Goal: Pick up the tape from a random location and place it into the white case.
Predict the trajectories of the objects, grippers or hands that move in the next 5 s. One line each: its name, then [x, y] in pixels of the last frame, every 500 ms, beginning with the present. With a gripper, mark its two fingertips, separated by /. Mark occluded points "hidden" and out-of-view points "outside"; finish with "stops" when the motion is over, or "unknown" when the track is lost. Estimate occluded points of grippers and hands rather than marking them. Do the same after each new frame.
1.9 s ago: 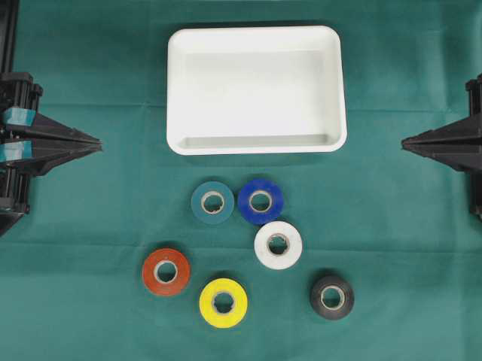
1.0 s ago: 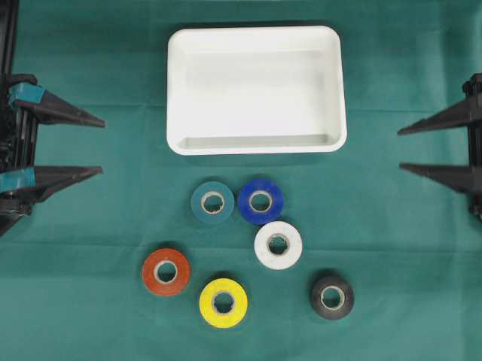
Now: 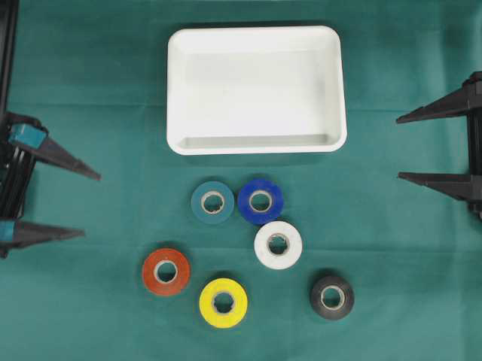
robot's left gripper: [102, 170]/[80, 240] [103, 185]/[77, 254] [150, 204]/[125, 273] [157, 211]/[134, 275] [168, 217]/[149, 277] [171, 218]/[151, 277] [171, 217]/[152, 277] [172, 221]/[155, 277] [181, 228]/[165, 279] [182, 230]/[167, 279] [183, 233]/[169, 278]
robot's right gripper: [406, 181]/[401, 115] [405, 181]/[400, 115] [405, 181]/[399, 116] [405, 181]/[399, 115] [404, 182]/[399, 116] [403, 183]/[398, 118] [402, 182]/[397, 117] [401, 183]/[396, 118] [396, 184]/[391, 121] [393, 185]/[388, 122] [393, 186]/[388, 123]

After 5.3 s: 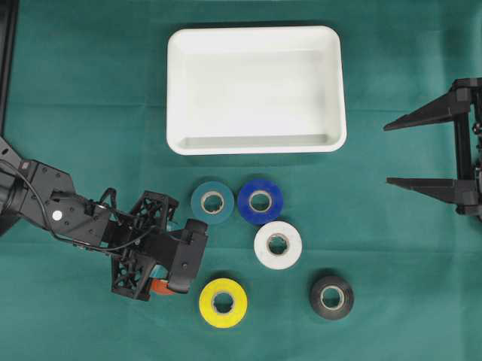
red tape roll: [166, 272] [166, 272] [163, 273] [160, 271] [148, 267] [145, 266] [145, 265] [145, 265] [152, 233] [169, 155] [153, 75]
robot's left gripper: [176, 252]/[173, 263] [176, 252]/[173, 263] [176, 252]/[173, 263] [171, 247]/[167, 260] [161, 239]/[156, 254] [157, 237]/[153, 252] [157, 237]/[153, 252] [157, 237]/[153, 251] [161, 225]/[157, 239] [172, 131]/[172, 145] [151, 53]/[156, 65]

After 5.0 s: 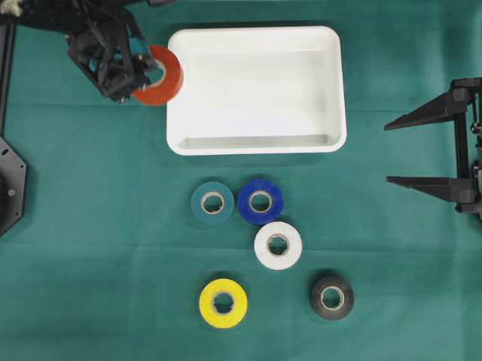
red tape roll: [153, 74] [191, 67] [229, 59] [251, 54] [251, 54] [251, 59] [251, 72] [251, 82] [251, 84] [251, 86] [250, 88]
robot's left gripper: [151, 52]/[156, 64] [179, 46]/[184, 57] [240, 26]/[244, 38] [251, 28]/[255, 39] [251, 28]/[255, 39] [250, 28]/[255, 39] [248, 49]/[252, 59] [247, 57]/[250, 67] [250, 63]/[253, 72] [247, 50]/[260, 83] [244, 49]/[258, 86]

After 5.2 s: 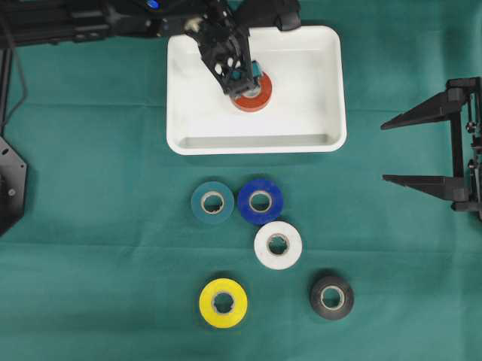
robot's left gripper: [242, 42]/[257, 80] [243, 42]/[257, 81] [254, 116]/[257, 160] [228, 110]/[231, 157] [182, 100]/[185, 150] [122, 100]/[124, 153] [99, 115]/[101, 164] stops
robot's right gripper: [388, 182]/[385, 122] [388, 182]/[385, 122] [388, 182]/[385, 122] [389, 182]/[386, 121] [392, 181]/[389, 119] [392, 181]/[389, 119] [392, 181]/[389, 120] [392, 181]/[389, 120] [399, 210]/[389, 150] [416, 257]/[394, 196] [410, 260]/[387, 199]

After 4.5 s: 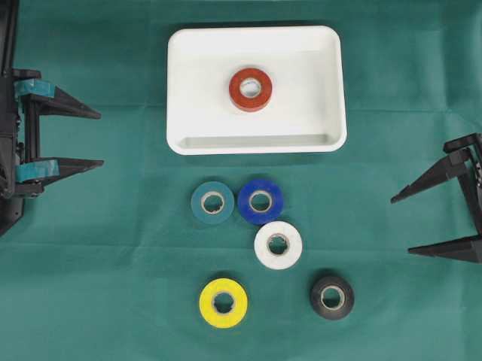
robot's right gripper: [416, 257]/[394, 196] [409, 260]/[387, 200] [383, 284]/[358, 224] [360, 293]/[336, 234] [352, 291]/[333, 234] [350, 296]/[333, 242] [350, 297]/[333, 242] [344, 300]/[327, 246] [332, 304]/[317, 254] [324, 310]/[310, 262] [324, 308]/[311, 263]

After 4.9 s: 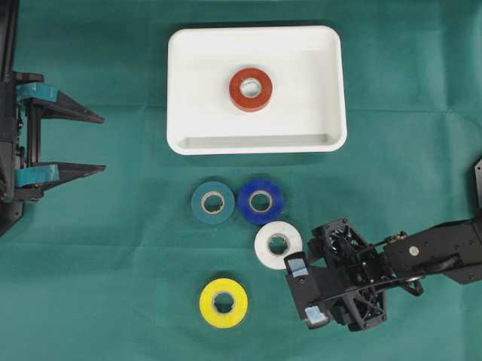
black tape roll: [332, 297] [331, 295] [331, 294] [335, 293] [345, 290] [347, 290] [347, 289] [346, 286] [337, 250] [323, 186] [320, 123]
robot's right gripper: [324, 309]/[311, 262] [322, 291]/[317, 276] [325, 290]/[320, 274] [327, 290]/[322, 273] [342, 282]/[336, 263] [343, 282]/[337, 263] [343, 282]/[337, 263] [343, 282]/[337, 263] [333, 254]/[328, 235] [316, 180]/[317, 162] [317, 112]/[321, 95]

